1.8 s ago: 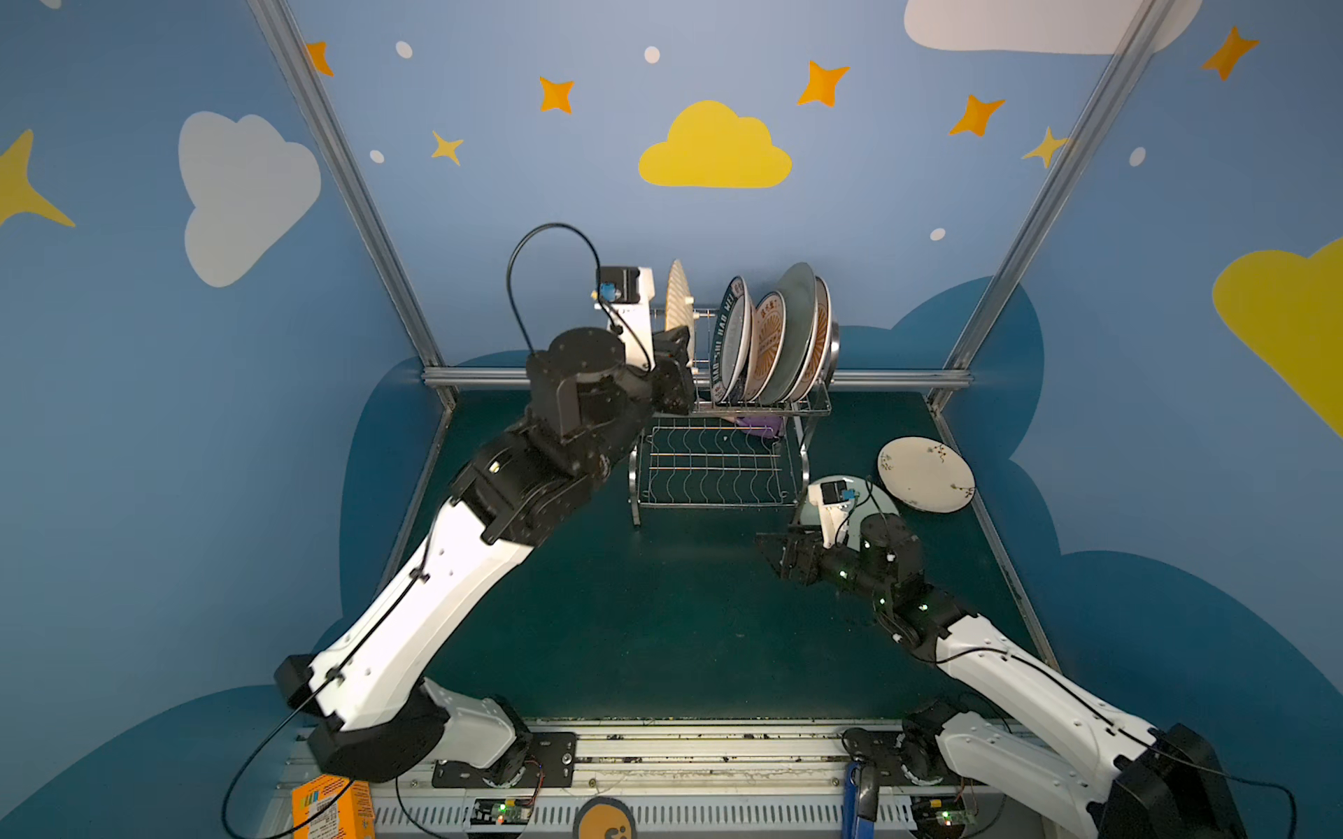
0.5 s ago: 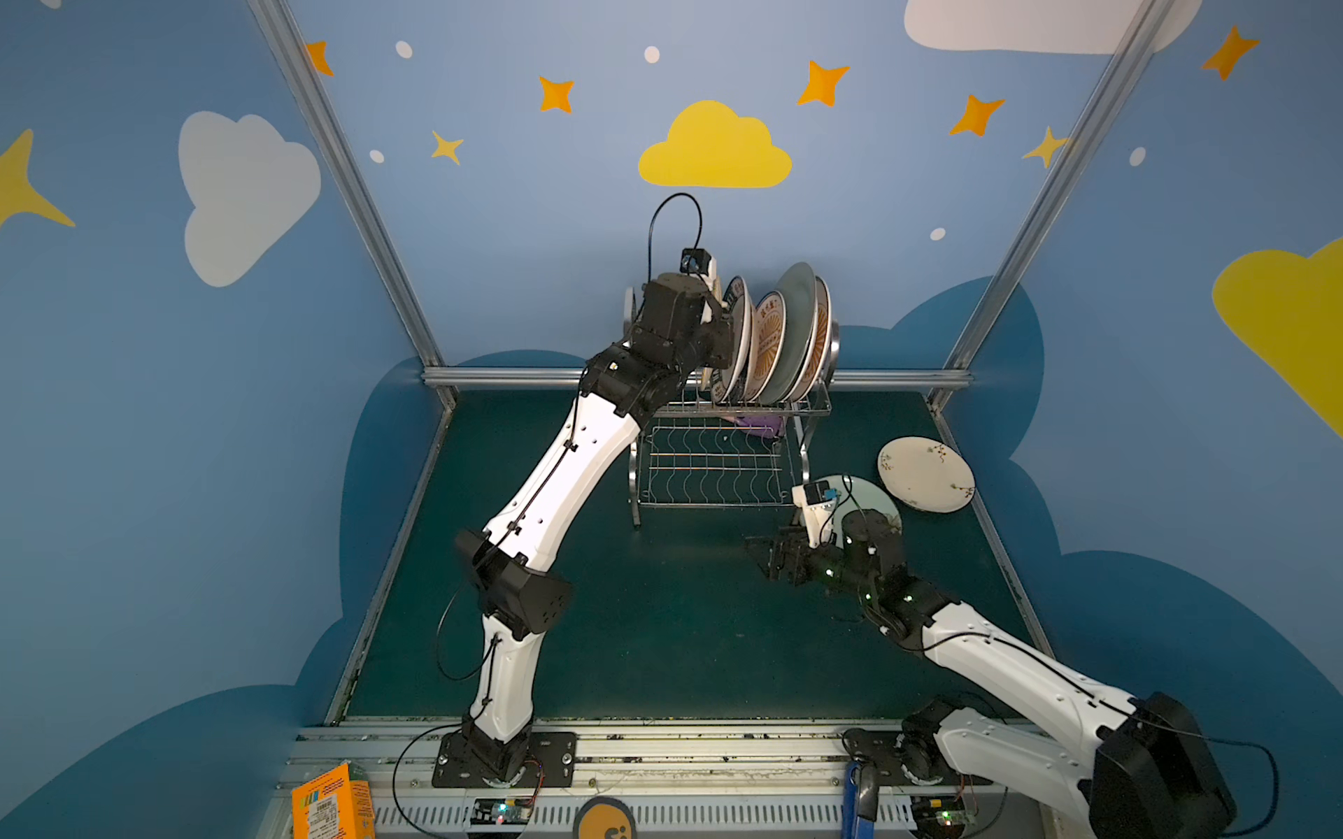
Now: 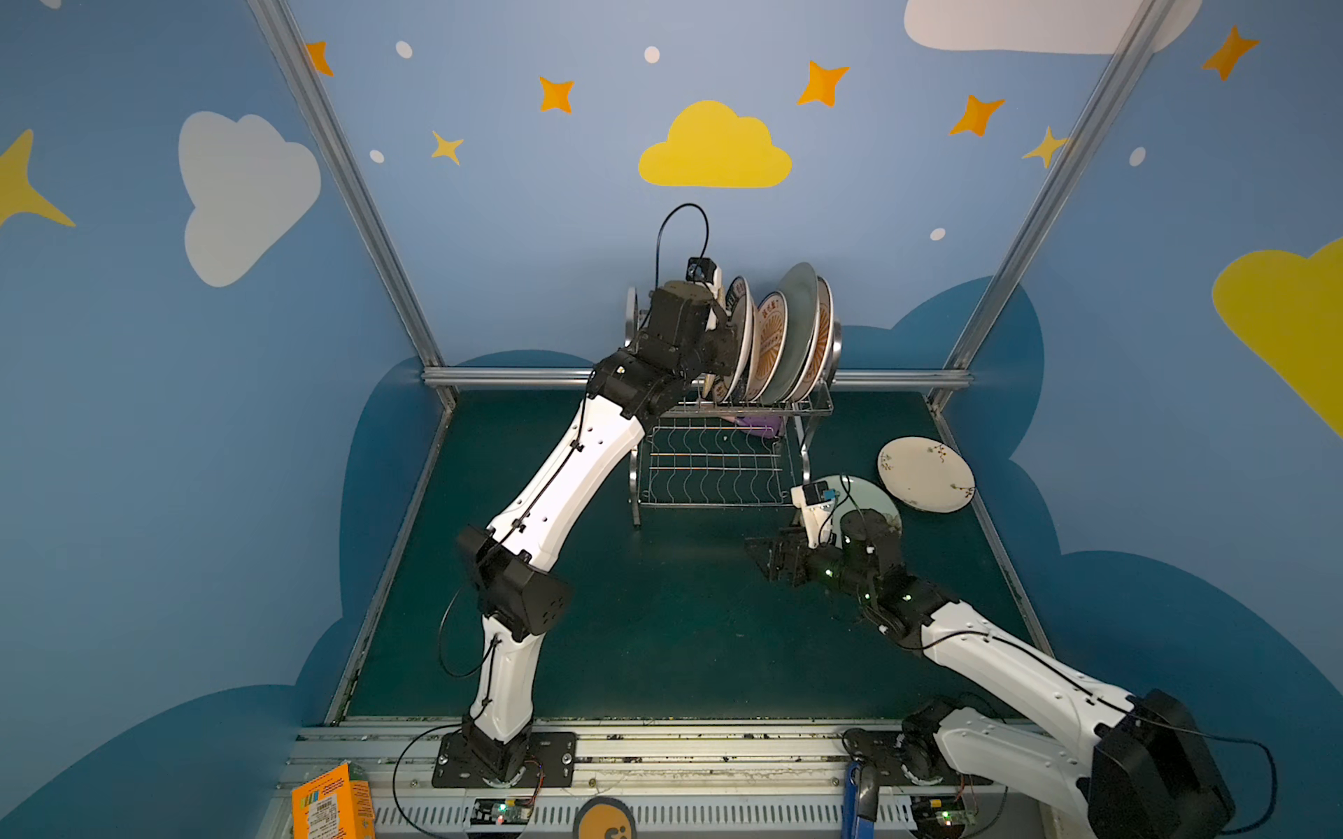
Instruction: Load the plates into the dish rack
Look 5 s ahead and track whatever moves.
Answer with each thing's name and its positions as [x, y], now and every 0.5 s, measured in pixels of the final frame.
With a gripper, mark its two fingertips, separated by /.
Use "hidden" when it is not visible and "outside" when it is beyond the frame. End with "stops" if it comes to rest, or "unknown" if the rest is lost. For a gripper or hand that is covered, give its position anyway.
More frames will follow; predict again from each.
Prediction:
robot's left gripper: [718, 328]/[720, 328] [722, 332]/[724, 332] [715, 350]/[723, 351] [712, 335]/[728, 337] [702, 300]/[724, 301] [632, 325]/[683, 325] [616, 510]/[658, 523] [604, 568]/[643, 577] [590, 580]/[627, 593] stops
robot's right gripper: [744, 545]/[778, 534] [743, 543]/[776, 533] [742, 544]/[776, 534] [741, 545]/[775, 535] [740, 544]/[774, 533] [741, 546]/[776, 535] [781, 530]/[819, 526] [829, 545]/[868, 560] [874, 545]/[903, 578] [887, 545]/[906, 578] [882, 532]/[891, 557]

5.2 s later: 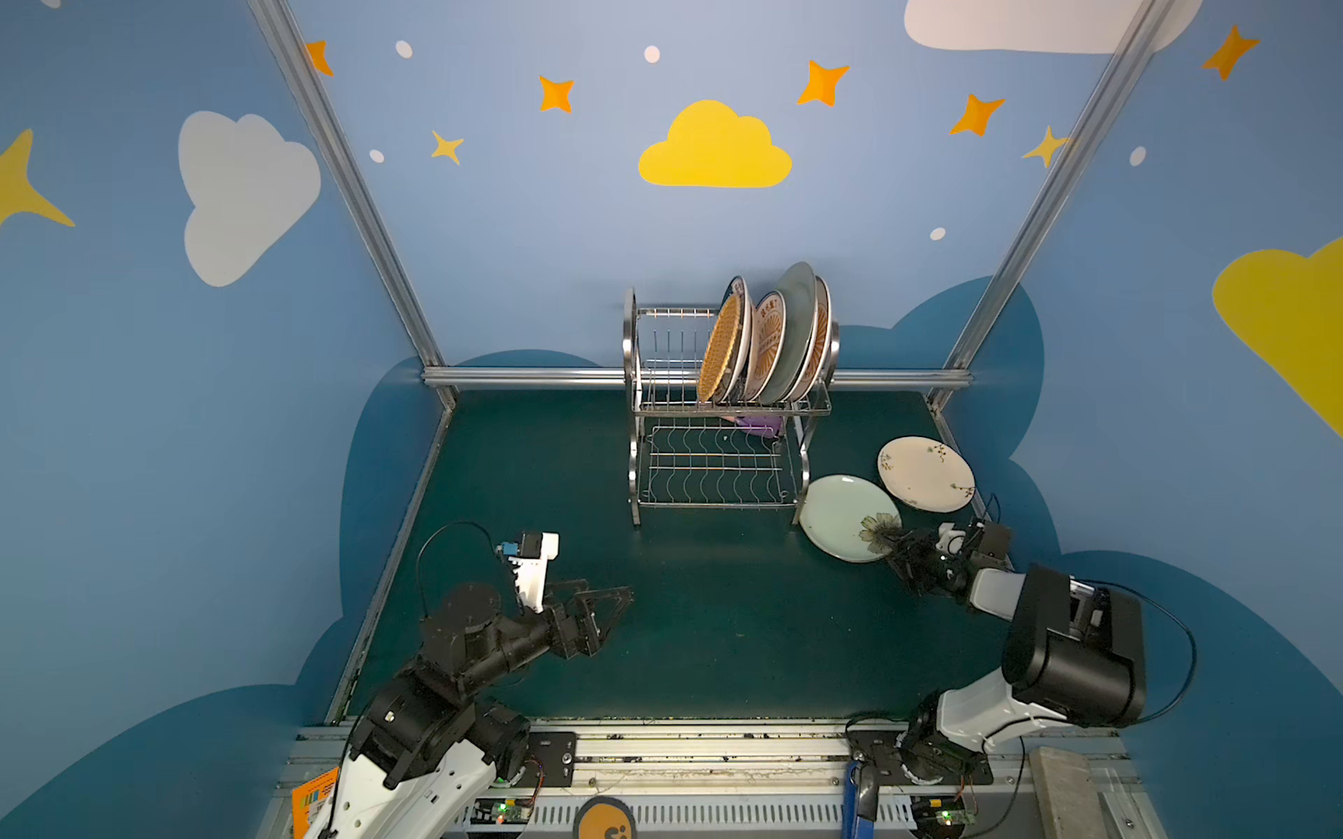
pale green flower plate: [850, 518] [850, 518] [850, 514] [850, 514] [865, 537] [881, 539] [892, 529] [864, 515] [800, 533] [772, 535] [764, 529]
robot's left gripper: [591, 585]/[629, 595] [590, 585]/[629, 595] [590, 584]/[628, 594] [589, 583]/[627, 593] [587, 582]/[626, 592] [583, 580]/[623, 587] [580, 581]/[621, 585] [582, 580]/[622, 585] [643, 570]/[683, 589] [734, 560]/[761, 624] [770, 565]/[773, 608]
robot's right gripper: [880, 536]/[886, 557] [877, 537]/[880, 552] [874, 539]/[875, 547] [876, 544]/[876, 546] [895, 565]/[895, 567] [916, 571]/[917, 573] [923, 570]/[924, 572] [903, 548]/[904, 549] [842, 557]/[842, 559] [817, 555]/[818, 556] [809, 545]/[810, 547]

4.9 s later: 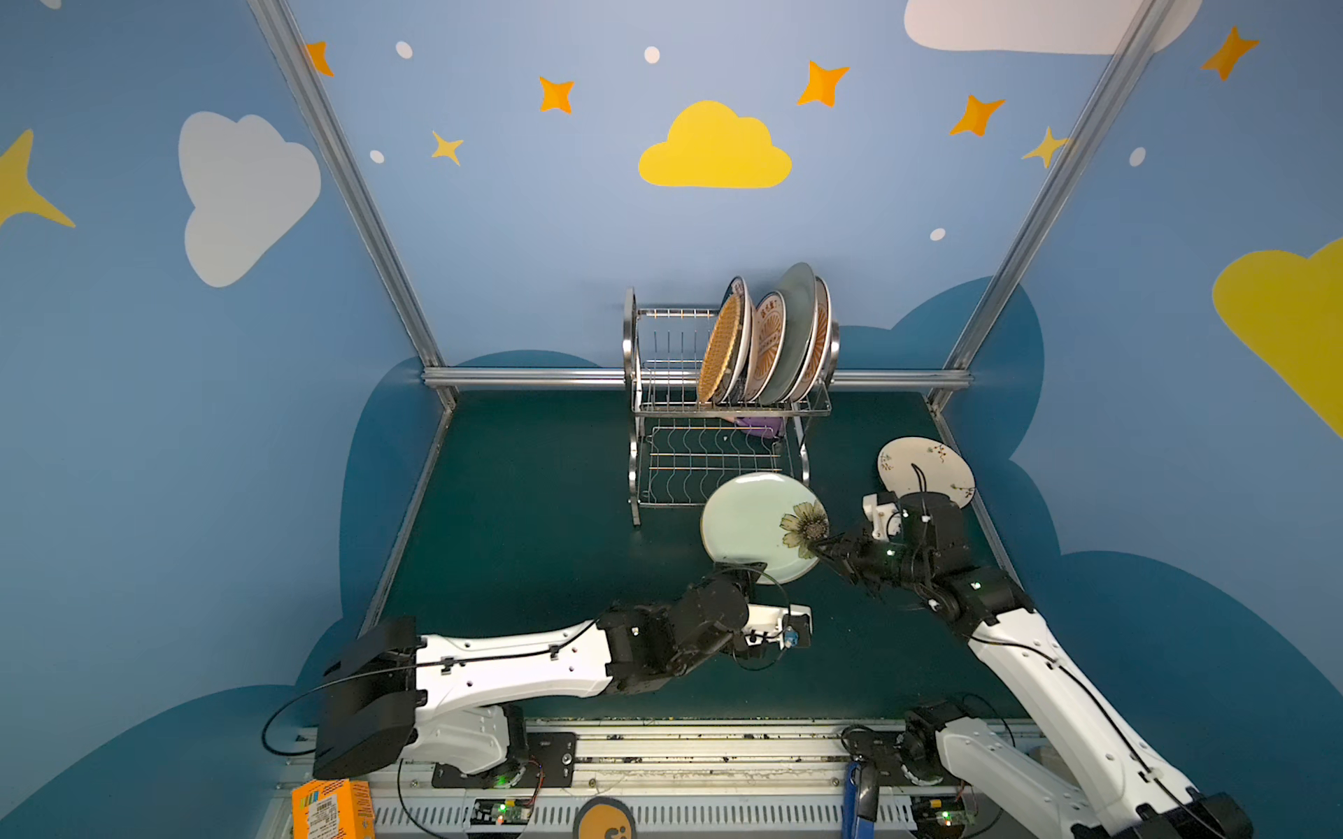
pale green flower plate: [764, 529] [764, 529] [764, 531] [761, 541] [749, 571] [737, 548] [751, 433] [731, 385] [710, 337] [701, 318] [700, 322]
robot's left gripper: [764, 566]/[770, 615] [778, 560]/[779, 583] [792, 554]/[792, 558] [791, 567]/[791, 571] [774, 602]/[775, 607] [760, 595]/[761, 599] [753, 406]/[758, 409] [695, 297]/[700, 298] [699, 280]/[703, 280] [708, 289]/[712, 289] [700, 291]/[704, 291]
robot's right gripper: [810, 545]/[811, 547] [809, 545]/[810, 546] [812, 542]/[813, 543] [802, 528]/[819, 550] [814, 486]/[842, 515] [824, 473]/[855, 493] [809, 482]/[837, 492] [777, 492]/[803, 497] [764, 501]/[790, 505] stops

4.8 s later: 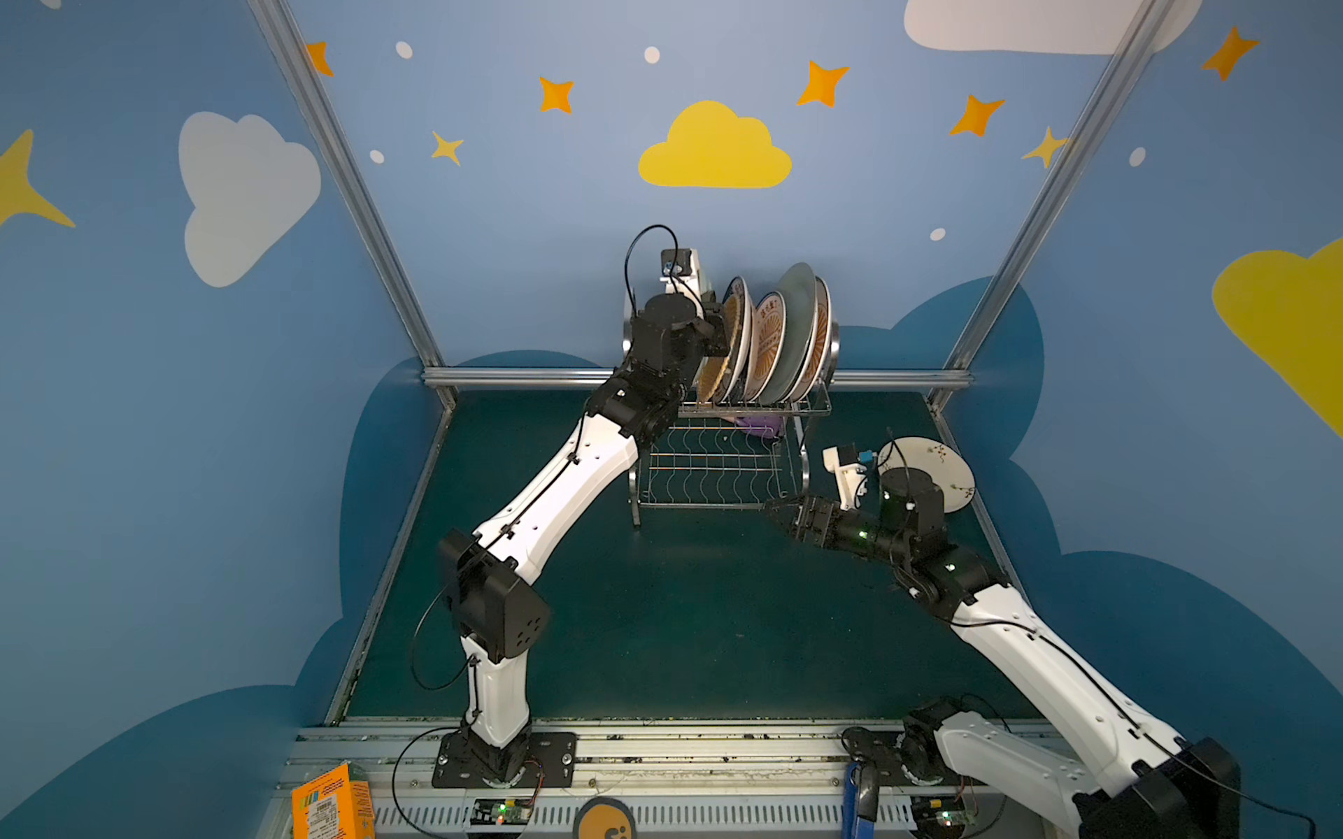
robot's left gripper: [703, 291]/[707, 291] [700, 296]/[704, 296] [699, 303]/[703, 303] [696, 311]/[700, 311] [693, 292]/[704, 292] [695, 268]/[711, 268] [650, 293]/[710, 300] [641, 452]/[683, 476] [652, 522]/[688, 533] stops
robot's right gripper: [764, 507]/[792, 511] [764, 507]/[792, 512] [765, 506]/[793, 512] [765, 507]/[793, 513] [765, 508]/[793, 514] [772, 509]/[801, 514] [801, 483]/[833, 492] [857, 459]/[887, 485] [914, 490]/[933, 528] [934, 511]/[939, 541] [939, 502]/[940, 521]

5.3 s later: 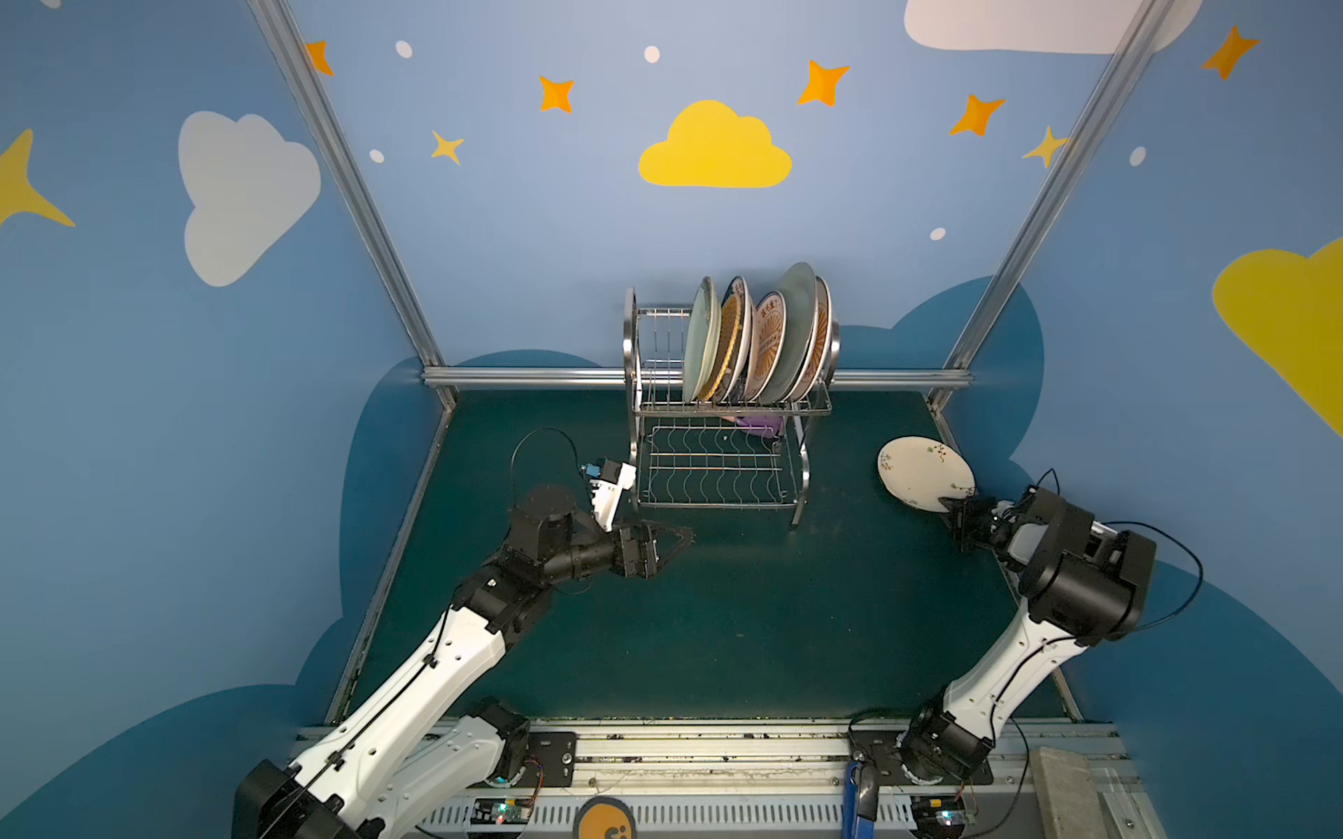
cream floral plate: [925, 474] [923, 470] [917, 482] [932, 478] [907, 489] [867, 501] [841, 509] [815, 517] [789, 524] [789, 523] [753, 557]
robot's left gripper: [657, 527]/[690, 536] [653, 523]/[687, 532] [641, 521]/[678, 530] [639, 515]/[676, 525] [649, 518]/[686, 537] [672, 527]/[709, 558] [737, 540]/[768, 603] [780, 547]/[781, 598] [791, 546]/[789, 569] [799, 545]/[798, 550] [762, 577]/[762, 583]
robot's right gripper: [940, 500]/[939, 513] [937, 501]/[937, 503] [935, 512]/[935, 514] [948, 513]/[948, 514] [932, 527]/[931, 528] [898, 539]/[898, 541] [859, 550]/[859, 551] [835, 552]/[836, 554] [831, 549]/[832, 551] [831, 547]/[831, 550] [828, 472]/[842, 502]

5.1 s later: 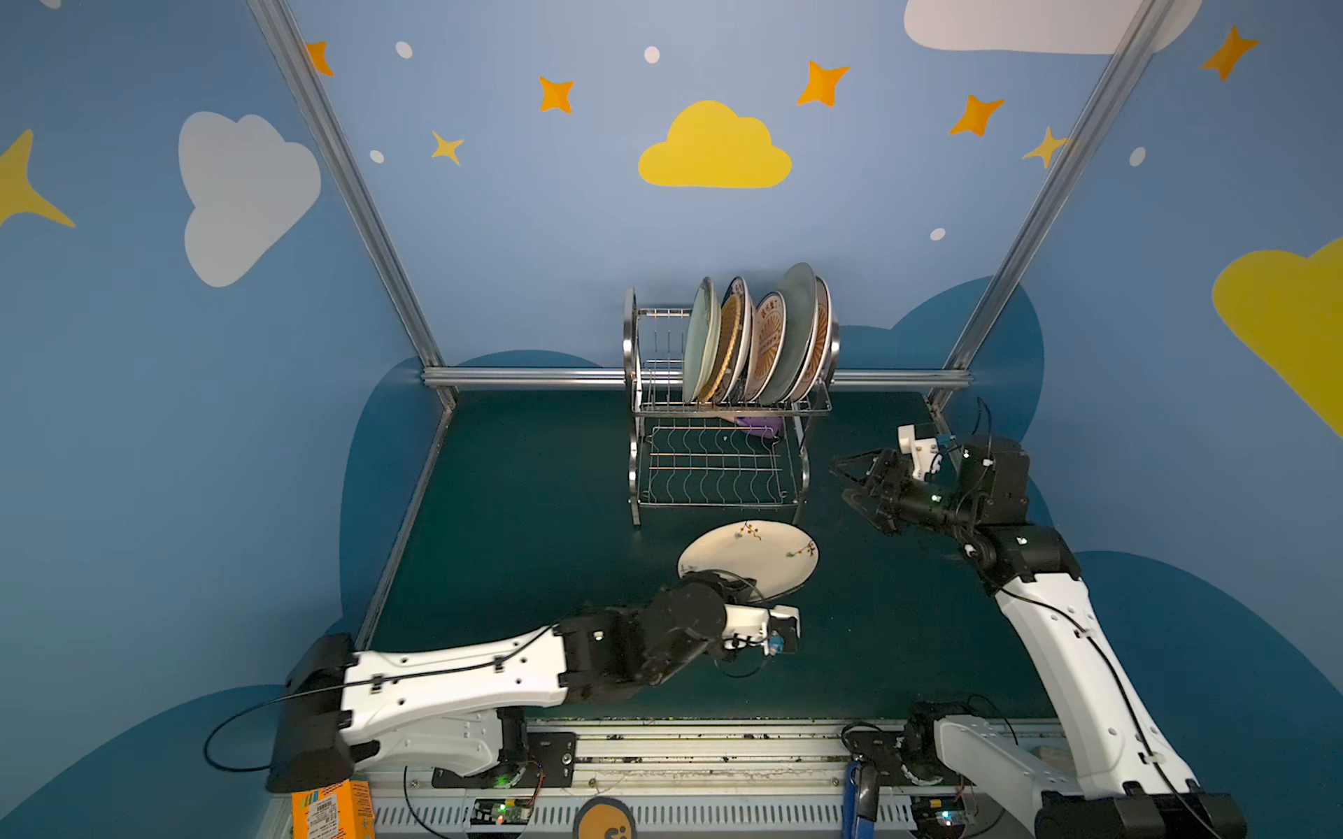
cream floral plate: [747, 562] [696, 469] [659, 332] [664, 296] [677, 316] [680, 322] [682, 328] [686, 332] stops
robot's left gripper: [753, 581]/[754, 588] [694, 471]/[701, 476] [659, 338]/[667, 338] [665, 297]/[672, 297] [684, 311]/[690, 311] [682, 316]/[688, 316] [683, 318]/[689, 319] [683, 319]/[689, 320] [684, 320]/[693, 321] [683, 304]/[699, 305] [681, 283]/[699, 283]
robot's right gripper: [829, 463]/[844, 493] [815, 470]/[831, 487] [788, 486]/[803, 493] [769, 497]/[785, 502] [765, 500]/[781, 506] stops

